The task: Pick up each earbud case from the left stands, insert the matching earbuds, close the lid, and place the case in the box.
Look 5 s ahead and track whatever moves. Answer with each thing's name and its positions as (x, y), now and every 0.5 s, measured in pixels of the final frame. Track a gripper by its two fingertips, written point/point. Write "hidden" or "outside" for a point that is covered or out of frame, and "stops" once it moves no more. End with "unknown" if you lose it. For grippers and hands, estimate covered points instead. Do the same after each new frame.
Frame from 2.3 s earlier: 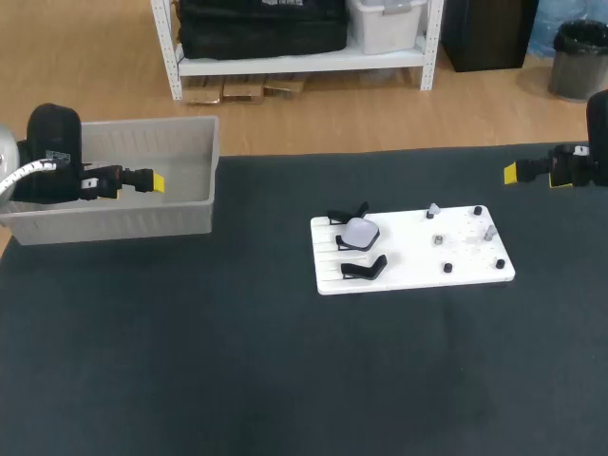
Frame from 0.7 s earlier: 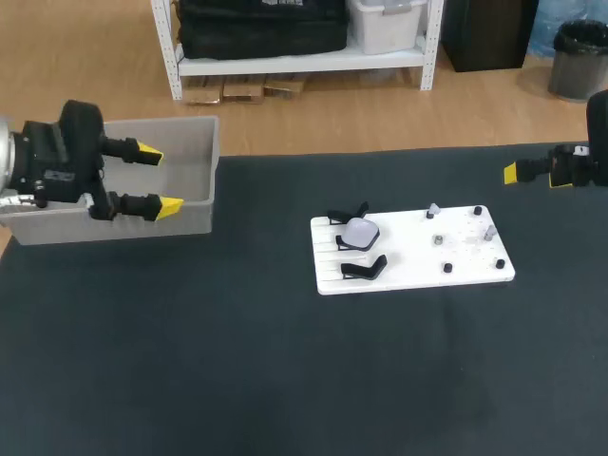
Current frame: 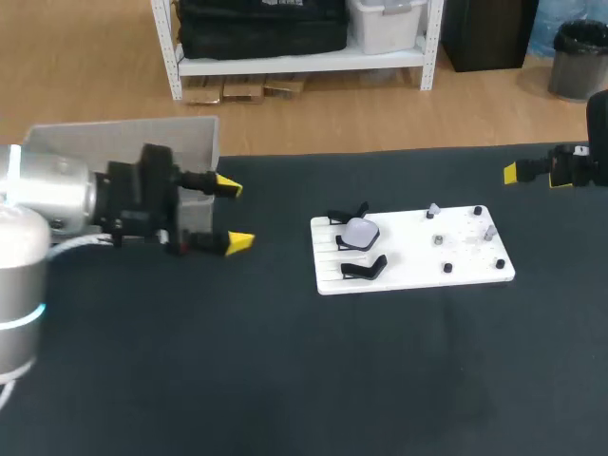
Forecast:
lavender earbud case: (360, 233) (360, 233) (360, 233) (360, 233) (360, 233) (360, 233) (360, 233) (360, 233) (360, 230) (358, 219) (367, 195)
robot's left gripper: (240, 191)/(250, 237) (286, 202)/(296, 244) (299, 202)/(308, 243) (323, 203)/(332, 242) (338, 213)/(347, 249) (350, 219)/(358, 251) (354, 225)/(360, 246) (356, 228)/(360, 245) (358, 232)/(360, 241) (356, 222)/(358, 231) (364, 196)/(367, 205)
robot's right gripper: (510, 178)/(552, 182) (510, 178)/(552, 182) (510, 178)/(552, 182) (510, 178)/(552, 182) (510, 178)/(552, 182) (510, 178)/(552, 182) (510, 178)/(552, 182) (510, 178)/(552, 182) (510, 178)/(552, 182) (510, 178)/(552, 182) (447, 199)/(491, 198)

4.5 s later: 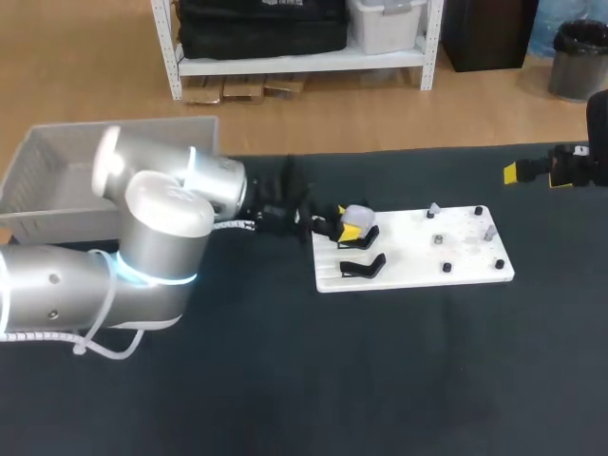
lavender earbud case: (357, 220) (366, 196) (380, 192) (391, 188) (388, 180) (385, 173) stops
robot's left gripper: (356, 223)/(358, 232) (363, 198)/(365, 208) (380, 186)/(383, 196) (391, 193)/(394, 203) (394, 196)/(397, 206) (387, 178)/(389, 189) (385, 172)/(388, 182) stops
robot's right gripper: (510, 178)/(552, 182) (452, 198)/(495, 197) (415, 205)/(457, 203) (407, 201)/(449, 200) (420, 192)/(462, 190) (458, 197)/(507, 186) (464, 208)/(517, 195) (480, 233)/(534, 219) (478, 243)/(517, 229) (486, 242)/(507, 234) (486, 241)/(507, 234)

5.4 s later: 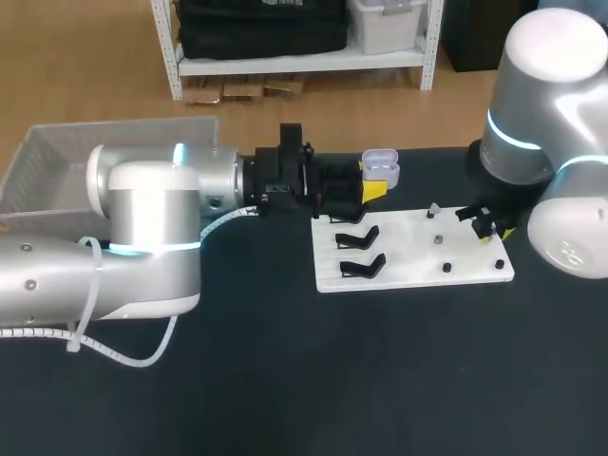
lavender earbud: (490, 232) (492, 219) (474, 194) (458, 186) (443, 179) (418, 160) (391, 149) (385, 151) (386, 155) (385, 157) (386, 162)
robot's right gripper: (488, 240)/(501, 236) (489, 226)/(498, 223) (469, 199)/(480, 198) (471, 189)/(483, 189) (438, 184)/(449, 188) (420, 165)/(428, 172) (386, 146)/(395, 152) (385, 154)/(395, 159) (386, 159)/(396, 164) (386, 159)/(396, 164) (386, 165)/(395, 170)

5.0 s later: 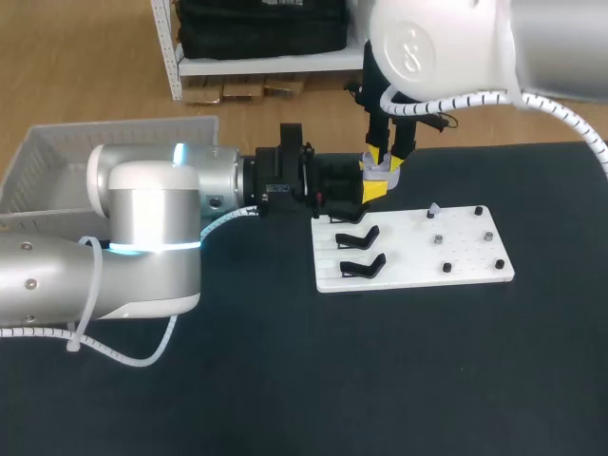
robot's right gripper: (386, 165)/(395, 170) (384, 168)/(395, 173) (365, 152)/(406, 165) (385, 167)/(452, 183) (391, 171)/(458, 188) (443, 155)/(507, 172) (432, 183)/(486, 200) (416, 204)/(458, 217) (422, 209)/(446, 217) (428, 210)/(451, 220) (428, 212)/(445, 220)

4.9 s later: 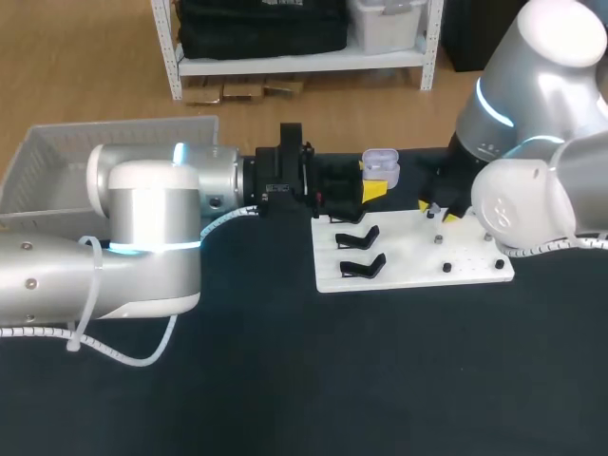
lavender earbud: (433, 210) (434, 209) (437, 202) (441, 189) (418, 171) (395, 153) (381, 151) (379, 157) (377, 161) stops
robot's right gripper: (427, 212)/(446, 220) (430, 214)/(439, 218) (434, 204)/(443, 208) (444, 194)/(454, 197) (425, 164)/(436, 165) (391, 153)/(402, 152) (376, 153)/(387, 152) (375, 160)/(385, 159) (373, 164)/(383, 163) (373, 168)/(383, 166) (372, 169)/(382, 167)

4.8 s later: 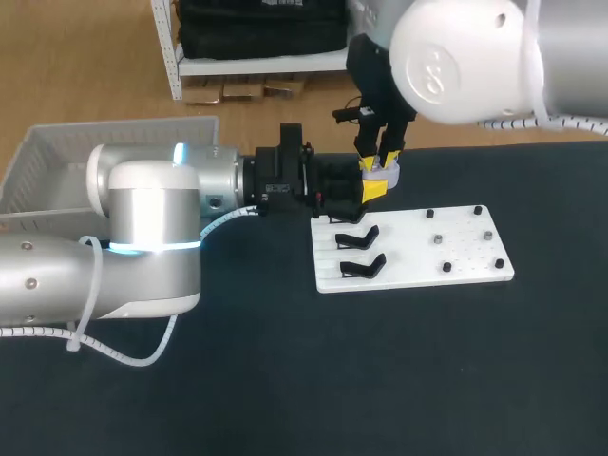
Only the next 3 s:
lavender earbud case: (381, 170) (381, 170) (381, 170) (381, 170) (381, 171) (360, 161) (306, 135)
robot's left gripper: (383, 175)/(385, 185) (383, 176)/(385, 185) (383, 175)/(385, 185) (383, 175)/(385, 185) (383, 175)/(385, 185) (383, 175)/(385, 185) (335, 142)/(338, 153)
robot's right gripper: (372, 167)/(382, 165) (370, 170)/(383, 168) (368, 167)/(385, 162) (376, 130)/(394, 127) (382, 148)/(398, 145) (385, 156)/(402, 155) (437, 133)/(457, 135)

